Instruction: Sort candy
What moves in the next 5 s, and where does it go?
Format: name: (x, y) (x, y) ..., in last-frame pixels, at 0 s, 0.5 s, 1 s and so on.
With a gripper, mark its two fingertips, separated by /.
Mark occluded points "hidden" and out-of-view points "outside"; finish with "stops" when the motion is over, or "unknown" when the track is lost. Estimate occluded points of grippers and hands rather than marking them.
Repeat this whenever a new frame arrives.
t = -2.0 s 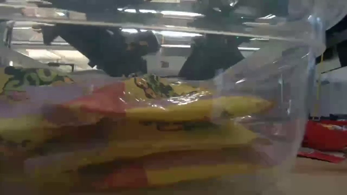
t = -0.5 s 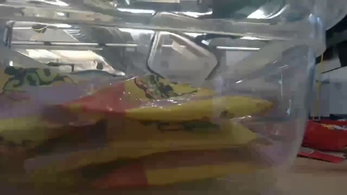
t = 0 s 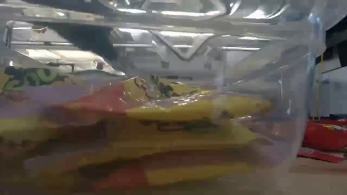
clear container of yellow candy: (146, 106) (122, 97) (124, 101) (125, 105) (131, 107) (136, 107) (151, 109) (174, 110) (195, 111) stops
clear lid with teal rim: (183, 26) (184, 5) (194, 6) (203, 6) (209, 6) (214, 6) (208, 7) (199, 19) (191, 34) (193, 53) (195, 72)
red candy bag: (287, 140) (287, 140) (287, 140) (287, 140) (287, 140) (287, 140) (289, 141) (294, 141) (298, 142) stops
robot's left gripper: (113, 55)/(106, 50) (128, 73)/(123, 70) (135, 89)/(132, 88) (152, 90)/(153, 91) (164, 81)/(167, 81) (88, 60)/(88, 57) (86, 116)/(87, 113) (149, 128)/(152, 125) (136, 139)/(138, 138) (100, 150)/(100, 151) (86, 137)/(86, 138)
robot's right gripper: outside outside outside outside outside outside outside outside (212, 3)/(212, 3) (211, 33)/(211, 33) (215, 51)/(215, 51)

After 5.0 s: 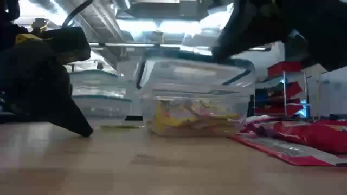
clear container of yellow candy: (195, 111) (195, 110) (194, 110) (194, 110) (188, 109) (188, 109) (189, 107) (163, 106) (163, 106) (146, 103) (139, 103)
clear lid with teal rim: (195, 72) (195, 75) (194, 78) (194, 82) (188, 81) (188, 81) (190, 74) (162, 71) (163, 72) (146, 63) (139, 65)
robot's left gripper: (86, 137)/(86, 138) (88, 135)/(88, 136) (90, 133)/(91, 134) (94, 124)/(94, 124) (131, 22)/(131, 13) (180, 86)/(182, 82) (170, 107)/(170, 105) (160, 116)/(161, 115) (160, 114)/(161, 113) (137, 107)/(137, 103) (134, 108)/(136, 106)
robot's right gripper: (215, 51)/(215, 51) (225, 66)/(224, 65) (223, 75)/(222, 74) (226, 82)/(224, 80) (226, 64)/(208, 55) (274, 29)/(264, 30) (237, 93)/(237, 93) (211, 103)/(211, 103) (234, 22)/(234, 22) (198, 87)/(198, 87) (221, 29)/(221, 29)

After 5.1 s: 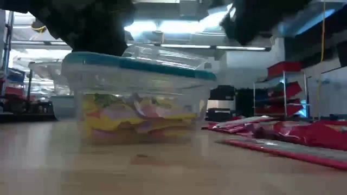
clear container of yellow candy: (139, 103) (112, 103) (103, 104) (103, 104) (118, 105) (123, 106) (118, 105) (101, 104) (100, 105) (99, 105) (102, 105)
clear lid with teal rim: (139, 66) (111, 64) (102, 64) (101, 67) (118, 73) (123, 74) (118, 74) (100, 70) (99, 72) (98, 75) (101, 73)
robot's left gripper: (134, 107)/(136, 106) (129, 105)/(131, 102) (129, 105)/(130, 103) (127, 111)/(129, 110) (136, 105)/(138, 105) (159, 56)/(162, 55) (131, 90)/(133, 89) (124, 89)/(125, 88) (120, 94)/(122, 93) (118, 111)/(120, 110) (122, 108)/(124, 106)
robot's right gripper: (226, 43)/(226, 43) (180, 74)/(180, 74) (195, 63)/(195, 63) (172, 93)/(172, 93) (184, 68)/(184, 68) outside (166, 67)/(166, 67) (183, 83)/(183, 83) (182, 88)/(182, 88) (150, 92)/(150, 92) (179, 74)/(179, 74)

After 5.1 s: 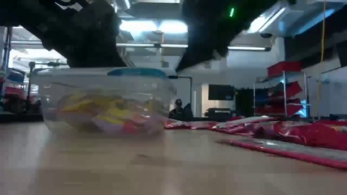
clear container of yellow candy: (103, 105) (103, 105) (110, 106) (119, 106) (128, 106) (138, 107) (135, 105) (134, 105) (130, 105) (136, 98) (159, 86)
clear lid with teal rim: (102, 73) (102, 73) (110, 77) (119, 79) (128, 80) (137, 82) (134, 74) (134, 74) (130, 74) (136, 67) (160, 56)
robot's left gripper: (123, 108)/(125, 106) (124, 108)/(126, 106) (123, 107)/(126, 105) (123, 106)/(126, 104) (124, 111)/(126, 109) (128, 115)/(128, 115) (133, 87)/(133, 87) (98, 44)/(98, 44) (74, 103)/(74, 103) (102, 100)/(102, 100) (122, 85)/(122, 85)
robot's right gripper: (175, 66)/(175, 66) (141, 52)/(141, 52) (161, 82)/(161, 82) (182, 70)/(182, 70) (151, 88)/(151, 88) (150, 97)/(150, 97) (177, 40)/(177, 40) (207, 74)/(208, 78) (189, 97)/(191, 99) (192, 93)/(193, 96) (210, 84)/(207, 85)

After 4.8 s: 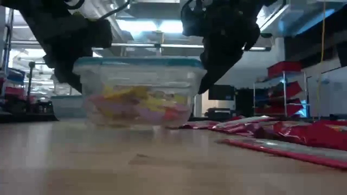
clear container of yellow candy: (139, 94) (169, 91) (182, 101) (188, 97) (193, 95) (198, 103) (202, 112) stops
clear lid with teal rim: (139, 62) (170, 69) (182, 84) (189, 85) (193, 88) (198, 96) (203, 100) stops
robot's left gripper: (106, 98)/(106, 98) (138, 85)/(138, 85) (154, 93)/(154, 93) (167, 87)/(167, 87) (172, 91)/(172, 91) (173, 105)/(173, 105) (168, 107)/(168, 107) (159, 69)/(159, 69) (109, 63)/(108, 63) (116, 64)/(116, 64) (96, 65)/(93, 69)
robot's right gripper: (195, 86)/(195, 88) (217, 87)/(215, 86) (222, 90)/(220, 89) (223, 89)/(223, 89) (218, 86)/(218, 86) (218, 88)/(220, 88) (225, 90)/(228, 89) (219, 56)/(220, 57) (209, 13)/(209, 18) (208, 12)/(208, 16) (210, 23)/(210, 25)

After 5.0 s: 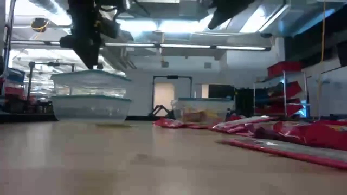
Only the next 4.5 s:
empty clear container with teal lid: (91, 85) (91, 85) (91, 85) (92, 84) (100, 80) (114, 75) (128, 69) (115, 75) (99, 89) (100, 88)
robot's left gripper: (96, 65)/(93, 69) (99, 67)/(92, 74) (100, 79)/(94, 87) (101, 79)/(99, 81) (109, 64)/(107, 66) (120, 36)/(118, 38) (115, 31)/(112, 33) (79, 9)/(69, 11) outside (8, 30)/outside
robot's right gripper: (210, 23)/(210, 25) (209, 36)/(209, 37) (209, 35)/(209, 37) (206, 32)/(206, 35) (206, 32)/(206, 35) (222, 19)/(224, 20) outside outside outside (211, 61)/(214, 67)

